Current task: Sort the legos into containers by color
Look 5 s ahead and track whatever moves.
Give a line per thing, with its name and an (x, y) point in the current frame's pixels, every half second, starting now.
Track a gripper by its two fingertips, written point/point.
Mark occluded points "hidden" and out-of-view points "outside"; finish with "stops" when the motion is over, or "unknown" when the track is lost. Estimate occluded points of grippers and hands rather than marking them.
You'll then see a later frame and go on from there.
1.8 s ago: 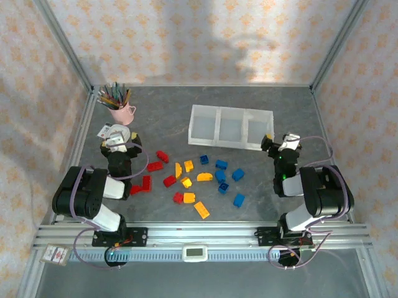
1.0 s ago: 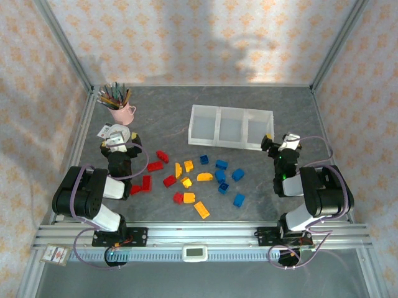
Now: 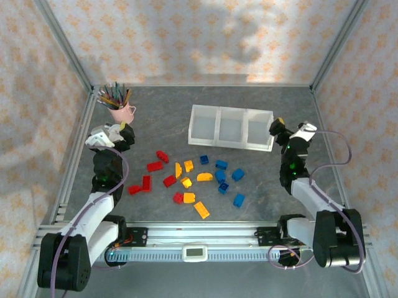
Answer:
red rounded lego brick: (162, 156) (162, 156) (162, 156) (162, 156) (162, 154) (161, 153) (168, 147) (189, 133) (200, 128) (201, 128) hidden
robot's left gripper: (101, 131)/(122, 122) (109, 147)/(124, 135) (125, 157)/(141, 145) (131, 164)/(147, 152) (126, 166)/(142, 153) (126, 166)/(142, 153) (125, 163)/(141, 150) (130, 161)/(146, 148) (145, 158)/(161, 148) (148, 151)/(164, 141) (135, 155)/(151, 143)
robot's right gripper: (281, 120)/(300, 130) (269, 128)/(286, 140) (212, 142)/(232, 143) (171, 159)/(188, 151) (164, 159)/(176, 151) (164, 157)/(169, 154) (167, 157)/(169, 155) (186, 141)/(188, 141) (208, 127)/(210, 127) (202, 124)/(212, 123) (179, 143)/(192, 137)

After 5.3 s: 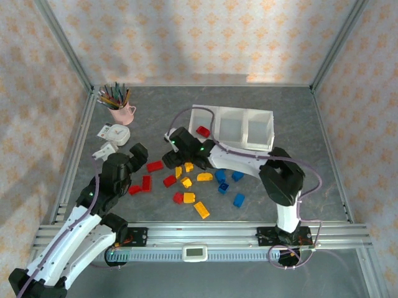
long red lego brick: (155, 166) hidden hidden hidden hidden (185, 130) hidden hidden hidden (204, 125) (204, 125)
robot's left gripper: (123, 160)/(140, 147) (114, 166)/(131, 150) (111, 166)/(129, 151) (112, 166)/(129, 151) (113, 166)/(130, 151) (127, 158)/(144, 145) (147, 151)/(164, 141) (149, 151)/(166, 140) (143, 166)/(161, 156) (144, 187)/(158, 178) (145, 186)/(157, 179)
robot's right gripper: (167, 158)/(180, 149) (156, 168)/(167, 155) (154, 174)/(164, 159) (150, 168)/(157, 159) (154, 165)/(158, 161) (174, 139)/(179, 136) (205, 121)/(210, 121) (199, 117)/(211, 117) (189, 143)/(206, 139) (188, 168)/(204, 161) (186, 166)/(203, 159)

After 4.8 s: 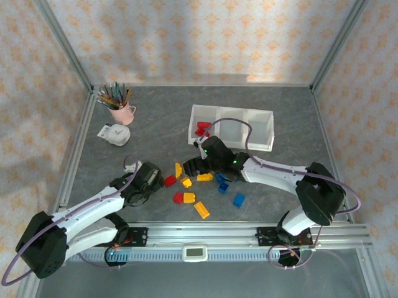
red sloped lego brick: hidden hidden (136, 188) (136, 188) (136, 188) (136, 188) (136, 188) (136, 189) (140, 190) (144, 191) (149, 186)
robot's left gripper: (145, 187)/(159, 179) (146, 184)/(155, 179) (154, 168)/(159, 165) (185, 128)/(191, 127) (199, 117)/(210, 116) (185, 119)/(199, 118) (131, 159)/(151, 150) (124, 182)/(143, 169) (135, 185)/(151, 176) (140, 186)/(148, 181) (144, 183)/(147, 181)
robot's right gripper: (186, 166)/(202, 159) (186, 165)/(203, 158) (194, 154)/(213, 149) (222, 140)/(242, 142) (231, 139)/(251, 143) (221, 145)/(241, 147) (197, 162)/(216, 157) (191, 169)/(209, 163) stops

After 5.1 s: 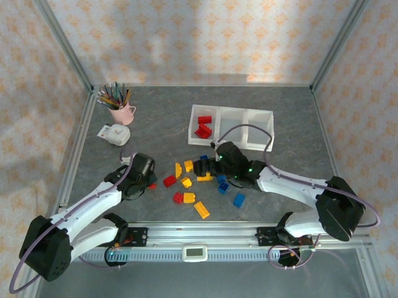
red sloped lego brick: (150, 184) (188, 135) (207, 122) stops
robot's left gripper: (147, 177)/(150, 176) (184, 128)/(187, 127) (201, 111)/(210, 109) (186, 119)/(198, 117) (165, 165)/(179, 164) (163, 178)/(179, 178) (159, 179)/(174, 179) (161, 179)/(170, 178) (163, 177)/(168, 176) (177, 143)/(183, 142) (199, 112)/(208, 111)
robot's right gripper: (196, 165)/(215, 162) (222, 138)/(241, 142) (226, 136)/(245, 141) (219, 143)/(239, 144) (204, 165)/(223, 163) (203, 167)/(223, 166) (203, 167)/(223, 165) (204, 166)/(223, 165) (203, 165)/(223, 164) (217, 148)/(236, 151) (227, 139)/(246, 143)

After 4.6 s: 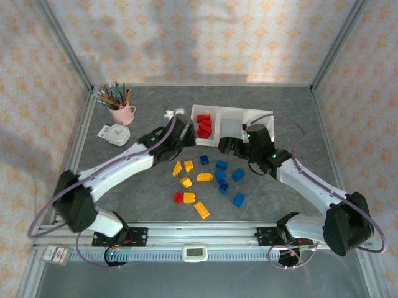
robot's left gripper: (185, 133)/(190, 132) (197, 112)/(208, 111) (185, 126)/(199, 125) (171, 173)/(188, 172) (171, 194)/(187, 194) (171, 195)/(183, 195) (168, 195)/(178, 194) (168, 194)/(177, 193) (167, 194)/(178, 193) (165, 196)/(176, 195) (166, 190)/(173, 189)
robot's right gripper: (221, 144)/(240, 147) (227, 139)/(246, 143) (219, 147)/(238, 148) (204, 176)/(222, 172) (204, 185)/(222, 180) (204, 184)/(222, 179) (204, 183)/(222, 179) (204, 183)/(222, 179) (204, 184)/(222, 180) (203, 183)/(221, 179) (202, 179)/(221, 175)

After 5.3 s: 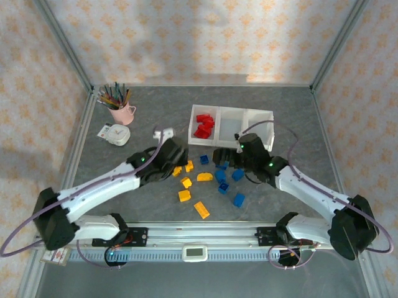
yellow lego brick: (184, 196) (184, 196) (184, 196) (184, 196) (184, 196) hidden hidden hidden hidden hidden (232, 125)
robot's left gripper: (176, 153)/(182, 151) (198, 114)/(204, 113) (192, 113)/(204, 112) (163, 136)/(178, 133) (143, 166)/(161, 157) (134, 172)/(152, 161) (134, 174)/(152, 162) (151, 160)/(170, 152) (173, 145)/(192, 139) (174, 142)/(193, 136) (159, 157)/(177, 150)
robot's right gripper: (215, 155)/(234, 157) (226, 146)/(246, 150) (221, 144)/(242, 146) (201, 163)/(222, 158) (184, 189)/(203, 180) (178, 198)/(193, 191) (179, 194)/(187, 189) (205, 146)/(216, 146) (226, 126)/(237, 127) (222, 120)/(236, 121) (212, 154)/(227, 151)

